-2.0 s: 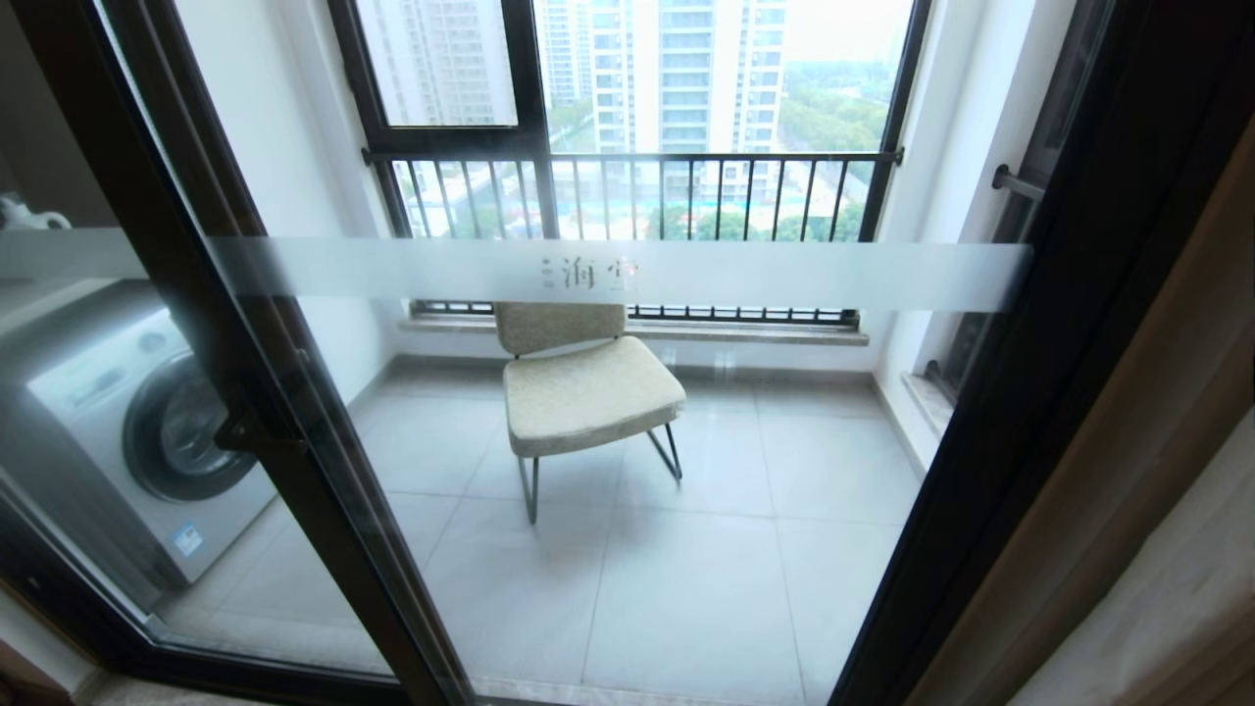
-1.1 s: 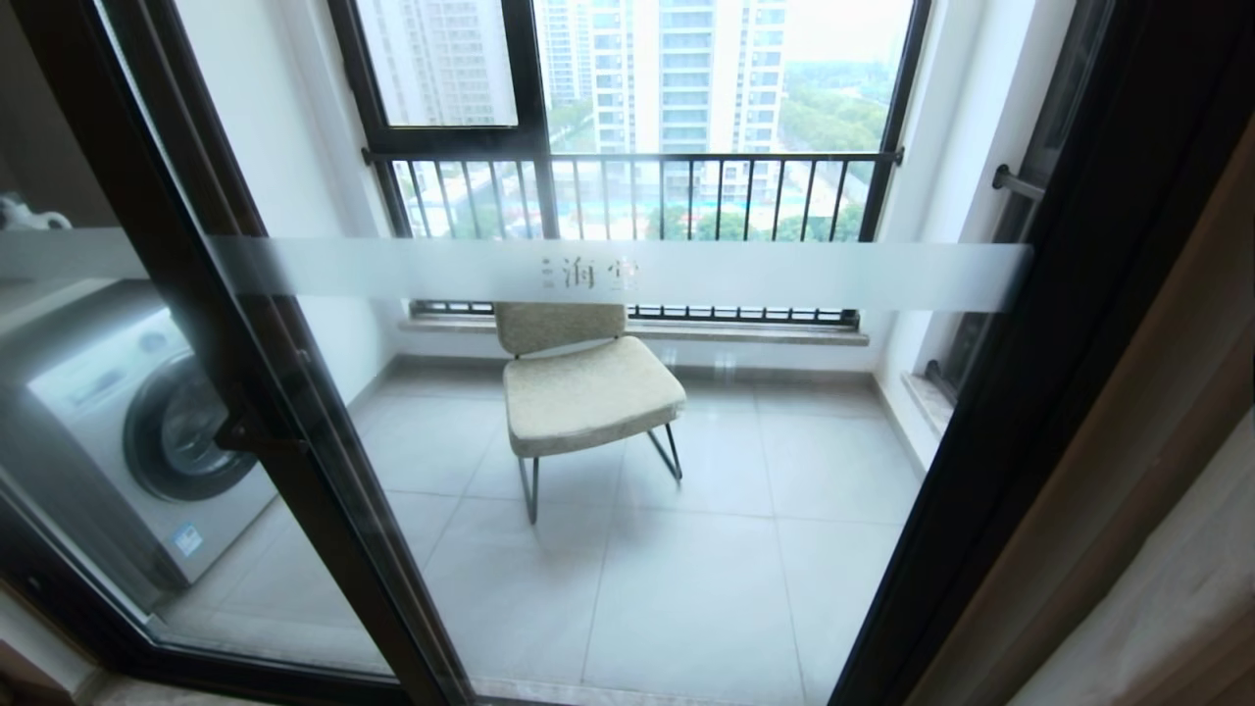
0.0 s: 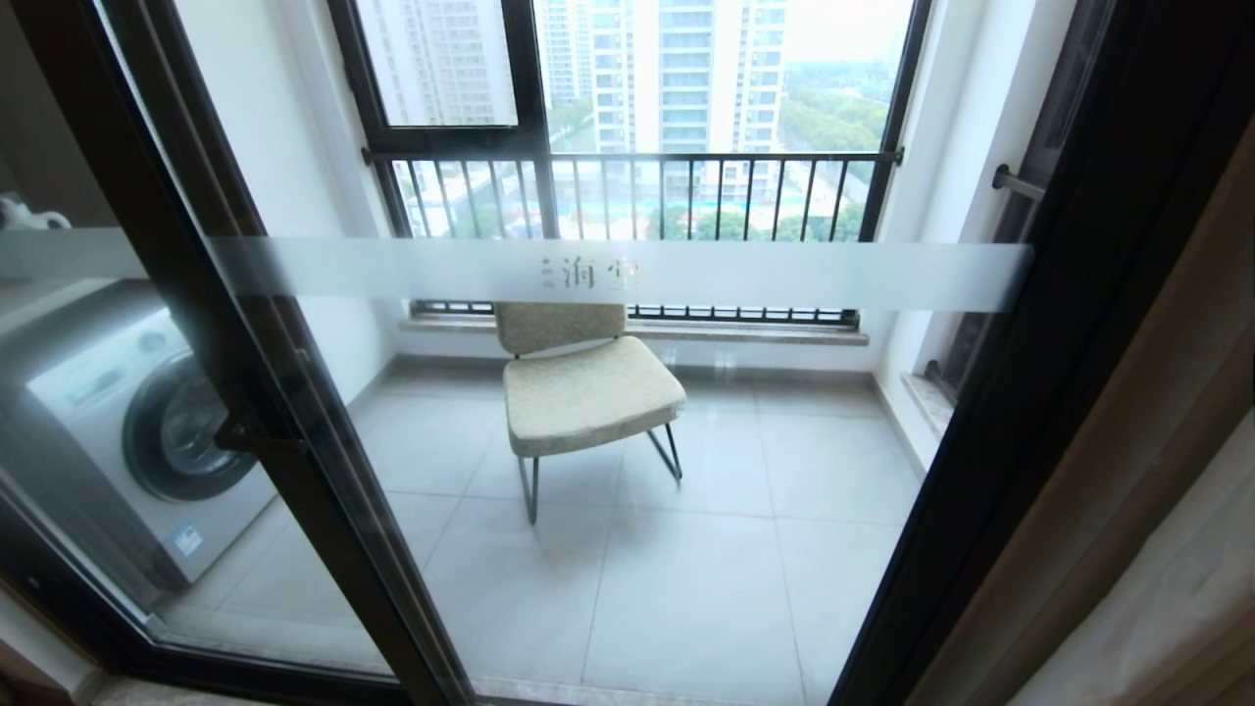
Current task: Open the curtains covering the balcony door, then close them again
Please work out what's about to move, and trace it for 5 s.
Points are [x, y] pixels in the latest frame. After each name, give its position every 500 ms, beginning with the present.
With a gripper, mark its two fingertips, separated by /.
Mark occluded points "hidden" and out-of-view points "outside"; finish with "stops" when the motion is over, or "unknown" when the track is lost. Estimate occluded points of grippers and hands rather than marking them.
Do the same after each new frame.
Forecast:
white sheer curtain: [1179, 608] [1179, 608] [1179, 608] [1180, 610] [1181, 613] [1177, 607] [1155, 569] [1132, 532] [1133, 523] [1135, 511] [1135, 503]

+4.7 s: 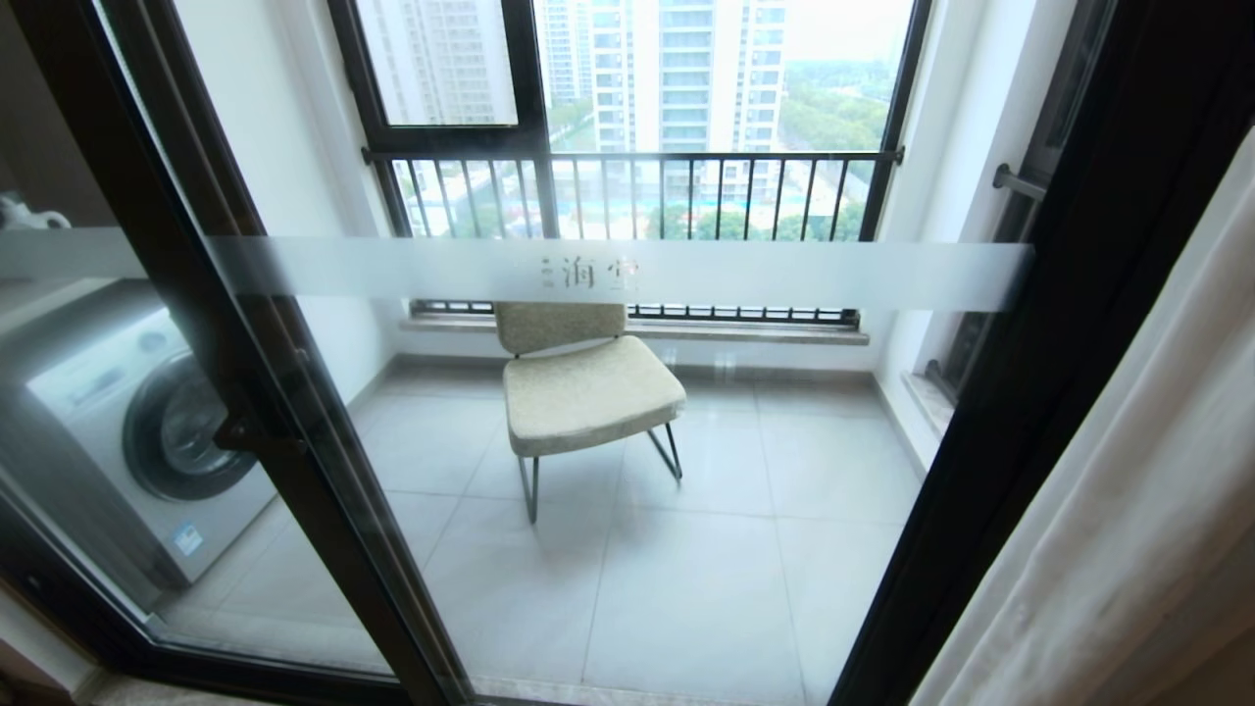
white sheer curtain: [1135, 506] [1136, 504] [1139, 516] [1138, 509] [1138, 503] [1135, 496] [1131, 488] [1127, 476] [1125, 470] [1124, 461] [1120, 453]
robot's right gripper: outside outside outside outside outside outside outside [1252, 87]/outside outside stops

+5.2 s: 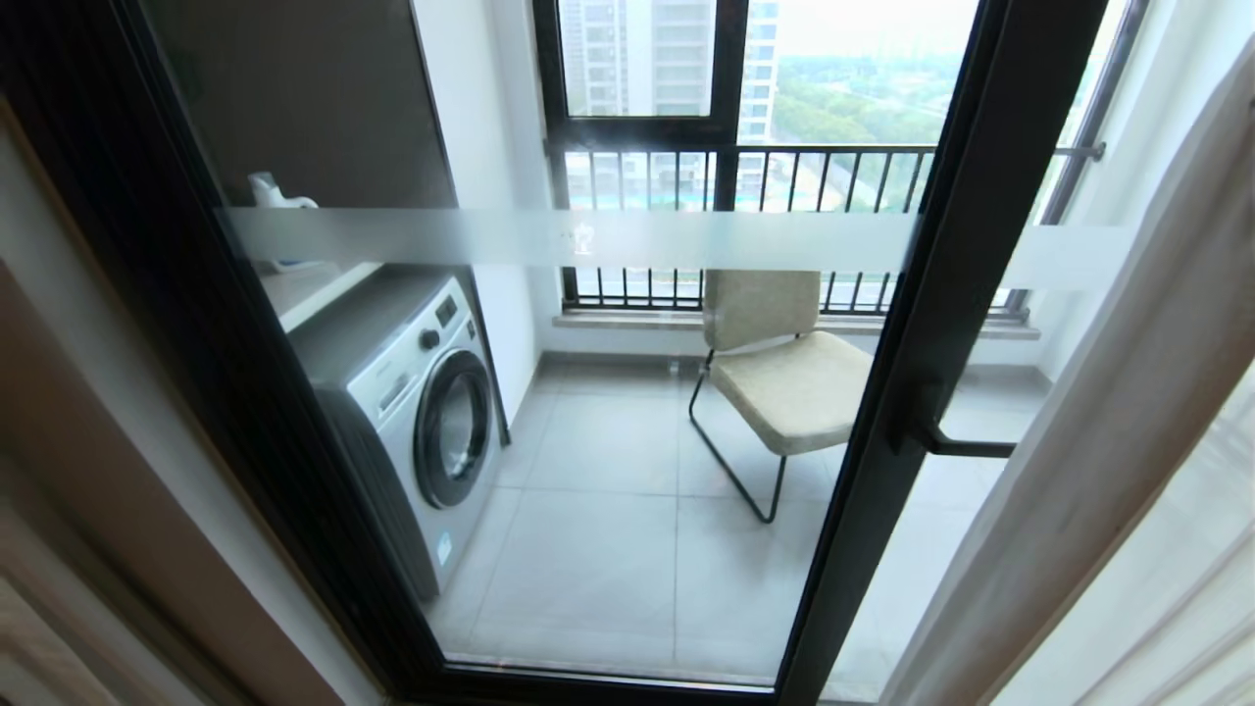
white sheer curtain: [1118, 451] [1110, 445] [1101, 433] [1081, 403] [1048, 386] [1012, 374] [975, 365] [996, 371] [1017, 378] [1035, 383] [1050, 386]
robot's right gripper: outside [1250, 62]/[1253, 62] [1224, 40]/[1228, 41] [1144, 34]/[1148, 33] [1004, 27]/[1008, 26] [851, 35]/[854, 34] [740, 81]/[743, 79] [739, 79]/[742, 77] [865, 7]/[869, 5] [956, 3]/[960, 3] [972, 10]/[982, 8]

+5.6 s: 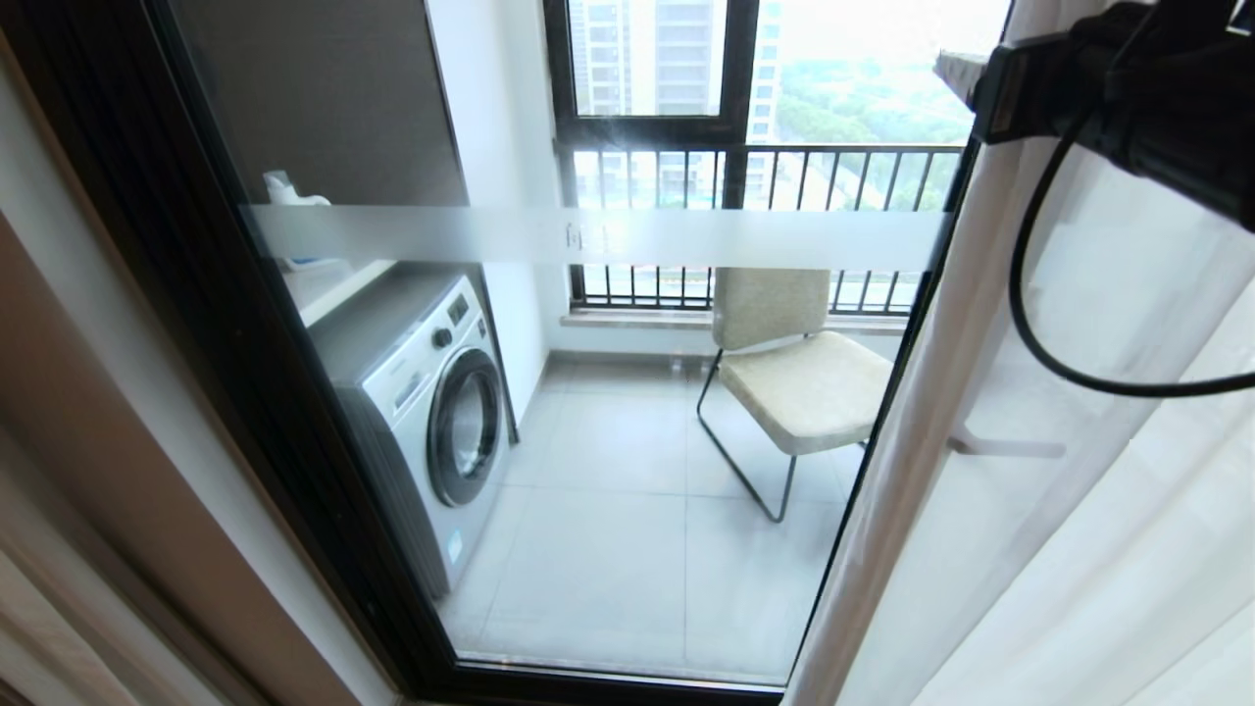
robot's right gripper: [944, 41]/[1042, 24] [992, 133]/[1125, 105] [1069, 217]/[1223, 184] [1190, 299]/outside outside outside outside outside outside stops

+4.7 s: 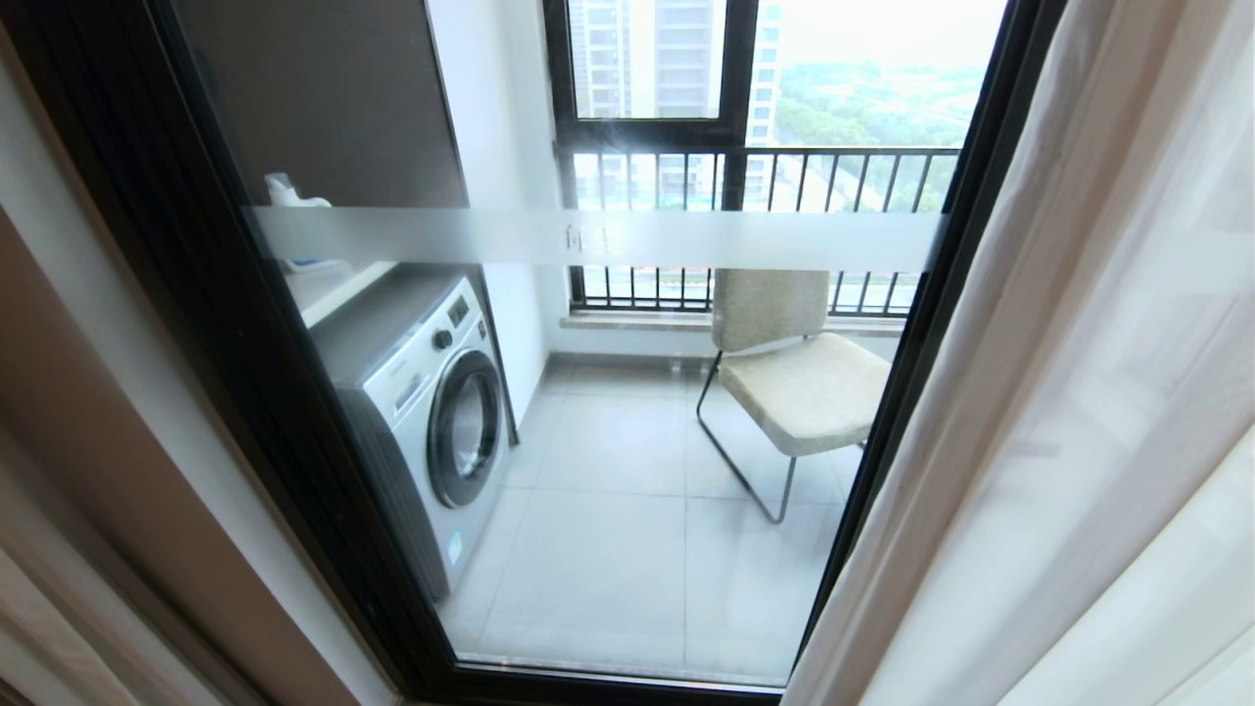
white sheer curtain: [1080, 404] [1083, 404] [1084, 404] [1081, 403] [1078, 402] [1093, 423] [1127, 477] [1154, 538] [1167, 578] [1169, 583] [1172, 588]

